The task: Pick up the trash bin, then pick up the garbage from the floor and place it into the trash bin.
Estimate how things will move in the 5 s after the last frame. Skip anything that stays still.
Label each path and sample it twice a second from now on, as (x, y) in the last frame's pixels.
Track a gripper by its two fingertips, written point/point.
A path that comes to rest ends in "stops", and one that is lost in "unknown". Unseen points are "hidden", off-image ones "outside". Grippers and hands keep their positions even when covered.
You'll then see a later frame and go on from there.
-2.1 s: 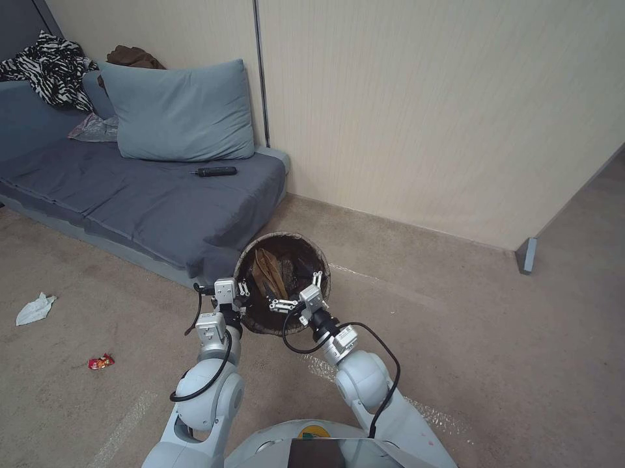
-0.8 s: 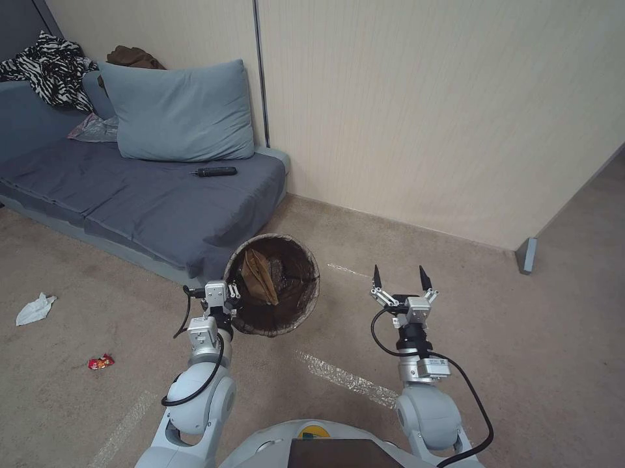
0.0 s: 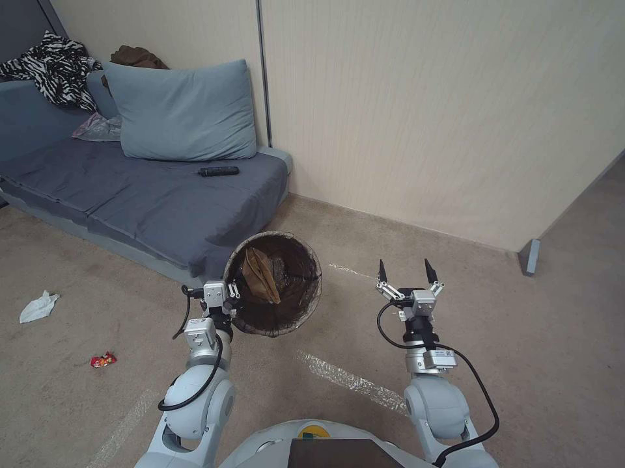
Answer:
small red candy wrapper: (103, 360) (137, 332) (168, 312) hidden hidden hidden hidden (326, 271) (342, 272) stops
crumpled white tissue: (38, 307) (87, 277) (128, 254) (169, 237) (210, 223) (250, 214) (286, 213) (321, 211) (339, 213) stops

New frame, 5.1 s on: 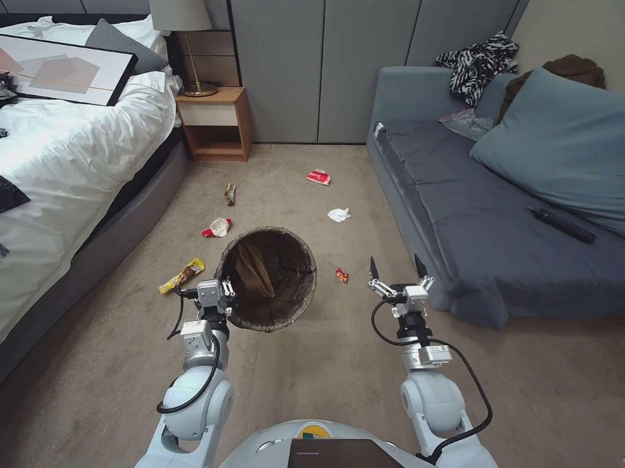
small red candy wrapper: (342, 276) (346, 295) (347, 311) stops
crumpled white tissue: (339, 214) (342, 226) (343, 235) stops
robot's right gripper: (413, 255)/(372, 258) (413, 256)/(372, 259) (410, 255)/(369, 259) (407, 251)/(365, 257) (383, 259)/(349, 262) (367, 281)/(339, 285) (357, 295)/(331, 298) (358, 299)/(333, 304) (361, 302)/(335, 306) (363, 305)/(338, 309) (362, 309)/(337, 314)

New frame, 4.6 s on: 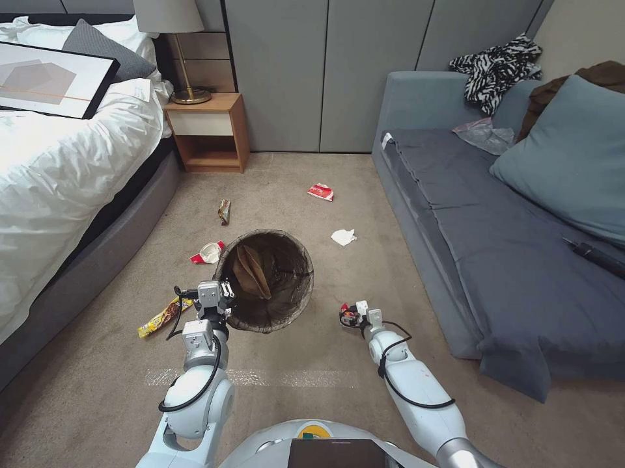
round trash bin with dark liner: (264, 282) (265, 282) (265, 281) (265, 281) (265, 280) (264, 280) (266, 281) (269, 283) (277, 288) (280, 289) (283, 290)
small red candy wrapper: (348, 314) (348, 314) (348, 314) (349, 314) (350, 315) (352, 315) (354, 295) (345, 252) (309, 249) (286, 270) (283, 273)
robot's left gripper: (222, 267)/(223, 267) (223, 267)/(224, 267) (225, 268)/(225, 268) (225, 268)/(226, 268) (224, 266)/(225, 266) (223, 265)/(224, 265) (225, 267)/(226, 266) (227, 268)/(228, 268) (238, 275)/(239, 274) stops
robot's right gripper: (363, 306)/(338, 311) (362, 310)/(337, 315) (357, 311)/(340, 315) (350, 314)/(343, 316) (350, 318)/(350, 318) (350, 317)/(350, 317) (352, 315)/(352, 315) (349, 263)/(348, 263) (299, 244)/(298, 244) (274, 269)/(274, 270) (277, 272)/(276, 272)

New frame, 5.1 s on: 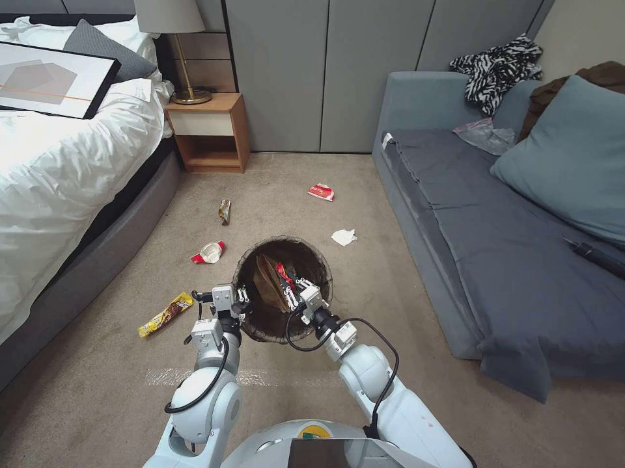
small red candy wrapper: (283, 273) (278, 311) (276, 311) (273, 310) stops
crumpled white tissue: (344, 237) (344, 237) (344, 237) (344, 237) (344, 237) (344, 237) (344, 238) (346, 248) (349, 263) (353, 281) (357, 303)
robot's right gripper: (278, 271)/(275, 273) (288, 264)/(269, 279) (295, 262)/(264, 286) (341, 244)/(302, 257) (384, 267)/(343, 272) (401, 273)/(360, 276) (398, 270)/(358, 273) (396, 270)/(356, 273) stops

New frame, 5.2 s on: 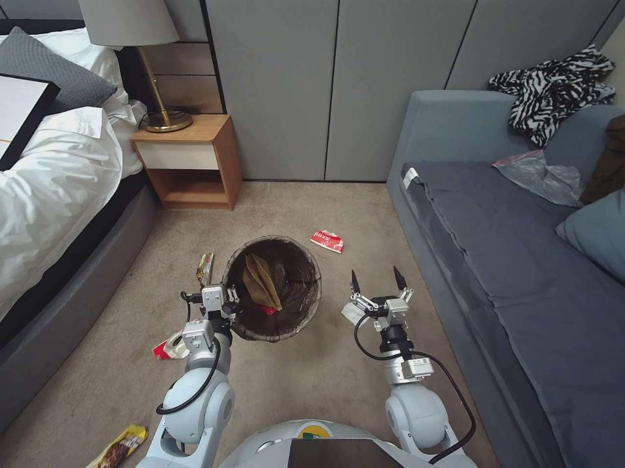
crumpled white tissue: (358, 312) (363, 342) (363, 345) (363, 346) (363, 346) (363, 346) (363, 346) (363, 346) (364, 345) (366, 344) (368, 342)
robot's right gripper: (392, 268)/(353, 272) (390, 269)/(350, 274) (391, 262)/(351, 268) (395, 288)/(360, 289) (381, 308)/(350, 309) (377, 339)/(347, 339) (380, 346)/(351, 347) (378, 343)/(350, 344) (373, 344)/(353, 345) (365, 345)/(361, 345) (365, 345)/(365, 345)

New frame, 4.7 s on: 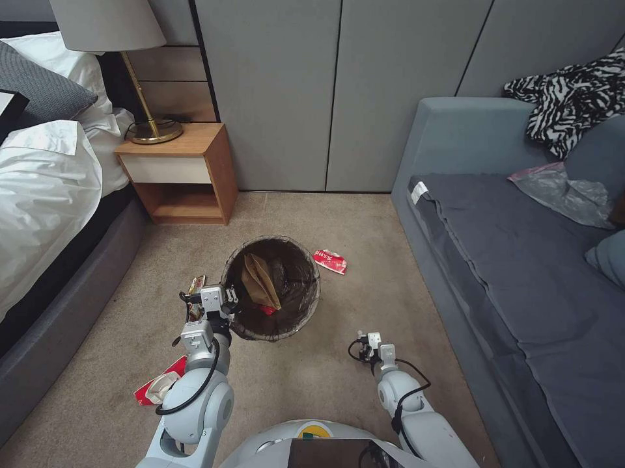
round trash bin with dark liner: (270, 289) (271, 289) (271, 290) (274, 293) (279, 296) stops
small red candy wrapper: (268, 309) (268, 309) (268, 311) (271, 314) (275, 318) (279, 320) stops
crumpled white tissue: (367, 343) (369, 341) (371, 306) (347, 285) (310, 279) (289, 279) (286, 285) (283, 289) (300, 297) (296, 300) (294, 300)
robot's left gripper: (230, 275)/(231, 275) (231, 275)/(232, 275) (232, 277)/(233, 277) (234, 278)/(235, 278) (238, 281)/(239, 281) (244, 283)/(245, 283) stops
robot's right gripper: (364, 345)/(364, 345) (365, 344)/(365, 344) (372, 300)/(372, 300) (359, 250)/(359, 250) (303, 260)/(303, 260) (283, 279)/(283, 279) (282, 283)/(282, 283) (291, 277)/(273, 292) (302, 272)/(271, 299) (303, 272)/(272, 299) (332, 252)/(294, 271)

